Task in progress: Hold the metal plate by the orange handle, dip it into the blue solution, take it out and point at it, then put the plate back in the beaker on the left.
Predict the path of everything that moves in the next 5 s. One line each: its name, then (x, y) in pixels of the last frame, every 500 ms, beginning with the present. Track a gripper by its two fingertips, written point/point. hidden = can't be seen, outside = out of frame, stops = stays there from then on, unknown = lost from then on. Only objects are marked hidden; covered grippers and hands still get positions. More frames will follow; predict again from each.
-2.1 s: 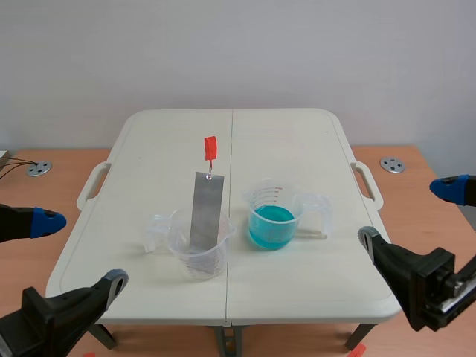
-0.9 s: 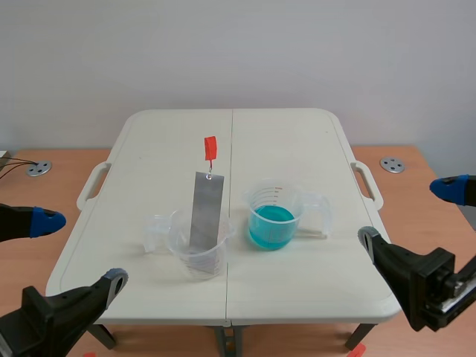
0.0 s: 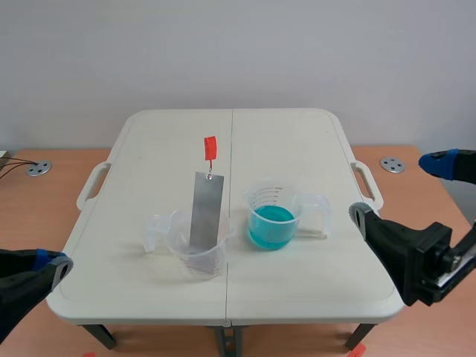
metal plate with orange handle: (206, 213) (206, 213) (206, 213) (206, 213) (206, 213) (206, 213) (206, 212) (205, 212) (201, 211) (193, 199) (185, 184)
robot's left gripper: (61, 266)/(61, 266) outside outside outside outside outside outside outside outside outside outside
robot's right gripper: (366, 205)/(432, 164) (305, 178)/(370, 146) (271, 144)/(332, 123) (226, 140)/(283, 126) (197, 148)/(251, 137) (180, 151)/(232, 145) (173, 158)/(222, 151) (184, 157)/(210, 153) (197, 149)/(199, 149) (180, 150)/(181, 150) (166, 126)/(168, 126)

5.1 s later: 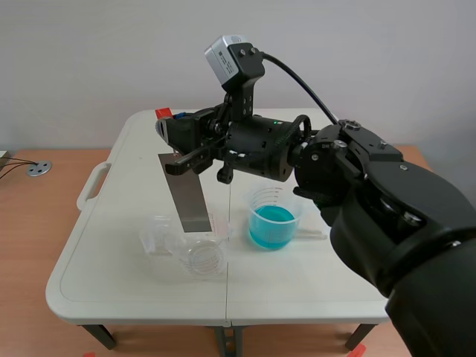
metal plate with orange handle: (184, 182) (177, 174) (185, 146) (239, 119) (280, 107) (285, 108) stops
robot's left gripper: outside outside outside outside (12, 184)/(12, 184) (164, 184)/(164, 184) (226, 180)/(226, 180) (257, 180)/(257, 180) (253, 171)/(253, 171) (250, 181)/(250, 181) (180, 156)/(180, 156)
robot's right gripper: (166, 124)/(167, 124) (159, 111)/(161, 111) (161, 76)/(163, 75) (235, 43)/(236, 42) (282, 30)/(283, 29) (282, 31)/(283, 29) (282, 32)/(283, 31) stops

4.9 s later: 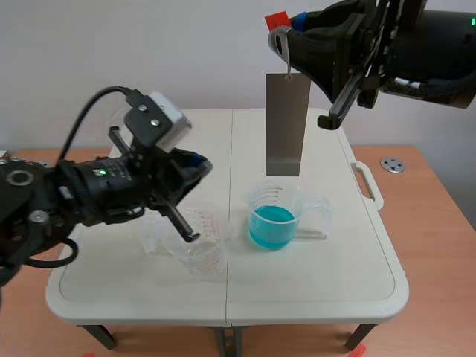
metal plate with orange handle: (286, 111) (286, 111) (284, 120) (279, 138) (273, 164) (271, 186) (271, 192) (271, 192) (271, 193) (271, 193) (273, 187)
robot's left gripper: (211, 168)/(211, 168) (47, 170)/(47, 170) outside outside outside outside stops
robot's right gripper: (282, 35)/(283, 33) (282, 35)/(283, 33) (282, 48)/(283, 47) (274, 77)/(276, 76) (271, 109)/(272, 108) (269, 135)/(270, 134) (267, 143)/(268, 142) (268, 145)/(269, 144) (268, 145)/(269, 144) (268, 145)/(269, 144) (269, 141)/(270, 140)

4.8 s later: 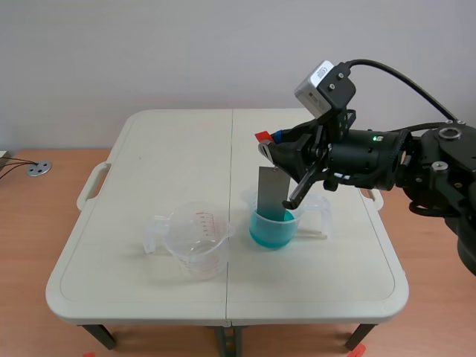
metal plate with orange handle: (271, 193) (275, 176) (273, 156) (268, 138) (264, 124) (264, 114) (278, 102) (276, 104) stops
robot's left gripper: outside outside outside outside outside outside (58, 172)/(58, 172) (168, 163)/(168, 163) (223, 174)/(223, 174) (219, 175)/(219, 175) (219, 174)/(219, 174)
robot's right gripper: (267, 144)/(268, 143) (269, 127)/(270, 126) (267, 103)/(268, 101) (261, 82)/(262, 80) (262, 57)/(264, 55) (261, 40)/(262, 38) (268, 27)/(270, 26) stops

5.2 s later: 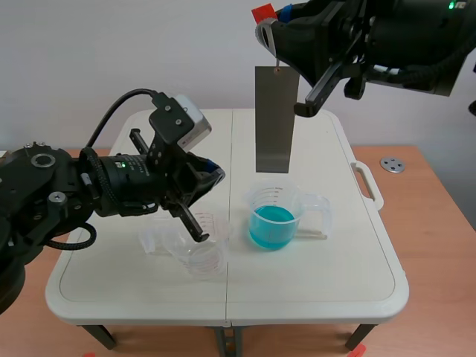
metal plate with orange handle: (274, 106) (274, 106) (246, 122) (192, 134) (177, 137) (165, 140) (168, 145) (174, 166) (178, 198) (184, 216) (188, 223)
robot's left gripper: (218, 175)/(218, 175) (120, 172)/(120, 172) outside outside outside outside outside outside outside stops
robot's right gripper: (268, 28)/(270, 26) (268, 27)/(270, 26) (236, 47)/(237, 46) (174, 57)/(175, 55) (129, 68)/(130, 67) (134, 68)/(135, 66) (135, 70)/(136, 68) (141, 108)/(142, 106) (153, 142)/(155, 141) (168, 162)/(169, 162) (174, 173)/(176, 172)

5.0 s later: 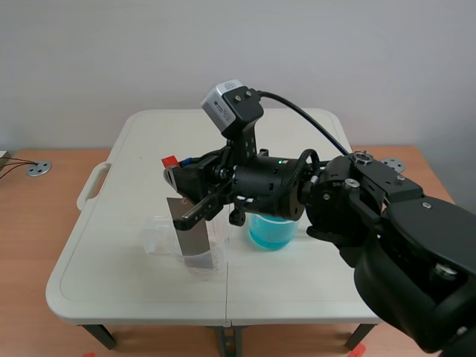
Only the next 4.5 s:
metal plate with orange handle: (188, 223) (189, 222) (196, 213) (200, 214) (205, 214) stops
robot's left gripper: outside outside outside outside outside outside outside/(26, 251) outside/(67, 233) outside/(66, 235) outside/(66, 238)
robot's right gripper: (174, 173)/(176, 172) (174, 175)/(177, 173) (174, 167)/(201, 154) (180, 155)/(233, 138) (220, 166)/(269, 143) (246, 172)/(298, 141) (299, 198)/(358, 168) (341, 224)/(406, 193) (351, 239)/(422, 207) (348, 237)/(420, 203)

